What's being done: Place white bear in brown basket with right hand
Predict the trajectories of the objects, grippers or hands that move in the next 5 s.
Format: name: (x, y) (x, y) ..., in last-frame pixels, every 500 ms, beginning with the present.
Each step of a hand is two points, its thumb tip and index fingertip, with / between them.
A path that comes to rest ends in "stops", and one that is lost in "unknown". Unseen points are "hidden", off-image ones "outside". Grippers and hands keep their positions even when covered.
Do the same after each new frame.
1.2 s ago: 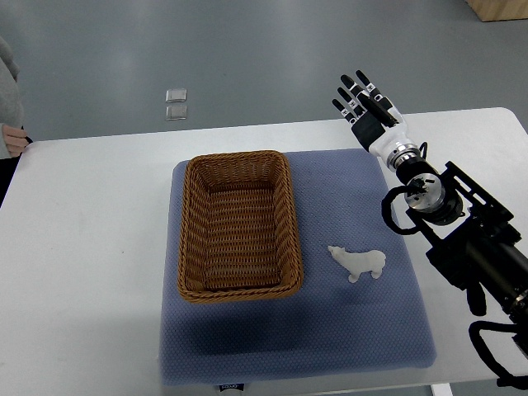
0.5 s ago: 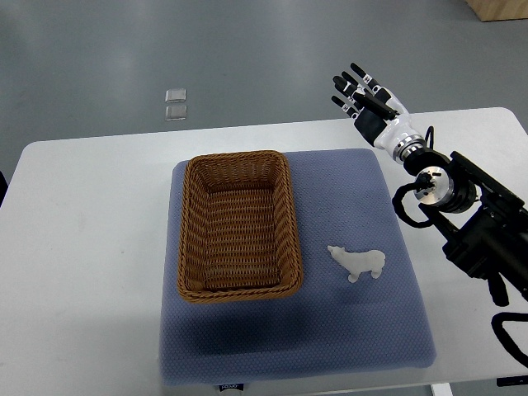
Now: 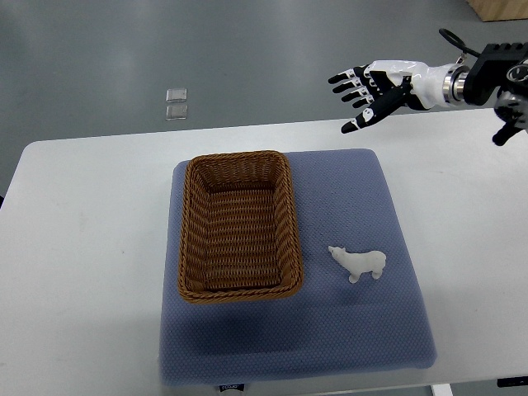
white toy bear: (357, 263) (357, 263) (357, 263) (357, 263) (357, 263) (358, 257) (358, 204) (305, 137) (233, 169) (218, 208) (218, 219)
black and white robot hand: (343, 130)/(329, 81) (371, 196)/(340, 149) (377, 243)/(342, 196) (371, 268)/(338, 222) (367, 280)/(338, 239) (364, 271)/(344, 242) (362, 214)/(349, 190) (310, 147)/(297, 122) (236, 179)/(223, 155) (221, 217)/(209, 194) (225, 224)/(211, 195)

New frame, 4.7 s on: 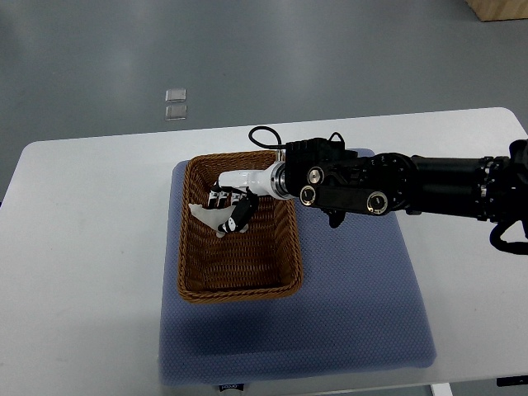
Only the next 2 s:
black and white robot hand: (220, 229)/(210, 205) (229, 222)/(211, 187) (237, 173)/(219, 130) (323, 76)/(310, 39) (368, 81)/(361, 53)

